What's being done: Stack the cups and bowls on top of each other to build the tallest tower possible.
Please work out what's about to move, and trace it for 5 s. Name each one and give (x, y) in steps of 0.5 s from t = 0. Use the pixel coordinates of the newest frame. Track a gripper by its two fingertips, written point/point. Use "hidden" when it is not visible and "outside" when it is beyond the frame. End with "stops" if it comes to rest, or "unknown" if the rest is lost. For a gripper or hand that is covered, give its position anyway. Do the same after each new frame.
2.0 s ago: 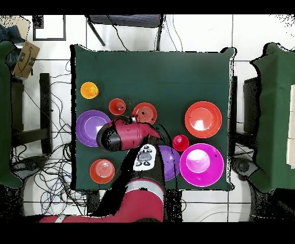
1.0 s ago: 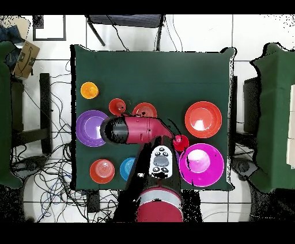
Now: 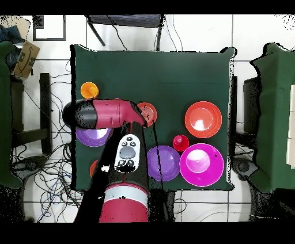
red-orange cup: (117, 107) hidden hidden hidden hidden hidden hidden (125, 100) (128, 97) (132, 97) (133, 102)
gripper: (104, 103)/(113, 103) (105, 98)/(114, 98) (108, 99)/(117, 99) (112, 103)/(121, 103) (114, 105)/(122, 105) (117, 106)/(119, 106) (120, 106)/(120, 106) (120, 102)/(120, 102) (122, 94)/(122, 94) (126, 95)/(126, 95) (128, 101)/(128, 101)

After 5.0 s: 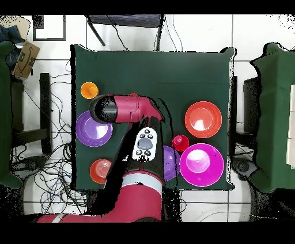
red-orange cup: (133, 102) (137, 107) hidden hidden (143, 111) (145, 111) (145, 111) hidden hidden hidden hidden
gripper: (128, 101)/(128, 101) (133, 106)/(133, 106) (138, 108)/(138, 108) (138, 110)/(138, 110) (139, 111)/(139, 111) (138, 108)/(141, 108) (134, 107)/(142, 108) (131, 106)/(140, 107) (129, 107)/(138, 107) (130, 104)/(139, 105) (142, 103)/(152, 104)

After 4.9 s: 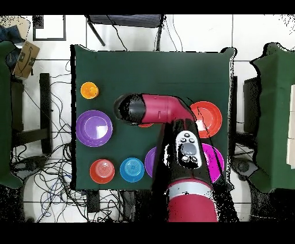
gripper: (137, 103)/(147, 104) (156, 103)/(165, 105) (159, 107)/(169, 109) (155, 109)/(165, 110) (157, 108)/(166, 109) (155, 108)/(164, 108) (152, 107)/(162, 107) (148, 113)/(157, 113) (134, 126)/(143, 125) (126, 135)/(135, 133) (127, 141)/(136, 139)

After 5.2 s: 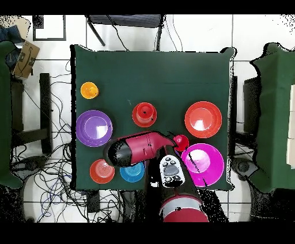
gripper: (128, 144)/(137, 143) (128, 149)/(136, 147) (128, 151)/(136, 149) (130, 154)/(139, 153) (131, 155)/(139, 155) (130, 155)/(139, 155) (130, 159)/(139, 160) (128, 166)/(136, 169) (129, 169)/(136, 174) (124, 168)/(131, 173) (120, 166)/(127, 171)

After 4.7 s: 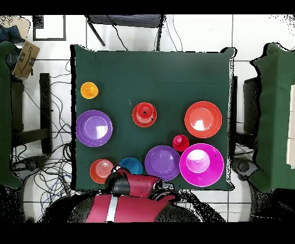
gripper: (122, 167)/(128, 172) (119, 168)/(126, 172) (119, 170)/(126, 174) (119, 167)/(127, 171) (119, 165)/(127, 169) (118, 162)/(125, 166) (116, 159)/(123, 163) (116, 161)/(123, 165) (118, 164)/(125, 168) (124, 167)/(124, 167) (124, 165)/(124, 165)

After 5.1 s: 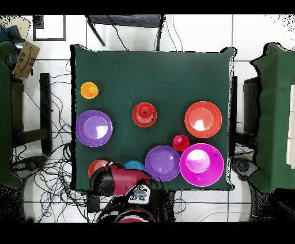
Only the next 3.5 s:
small blue bowl: (134, 173) hidden hidden hidden (136, 108) hidden hidden (147, 109)
gripper: (123, 166)/(123, 166) (121, 157)/(121, 157) (123, 131)/(123, 131) (126, 110)/(126, 110) (129, 97)/(129, 97) (138, 91)/(138, 91) (142, 97)/(142, 97) (141, 100)/(141, 100)

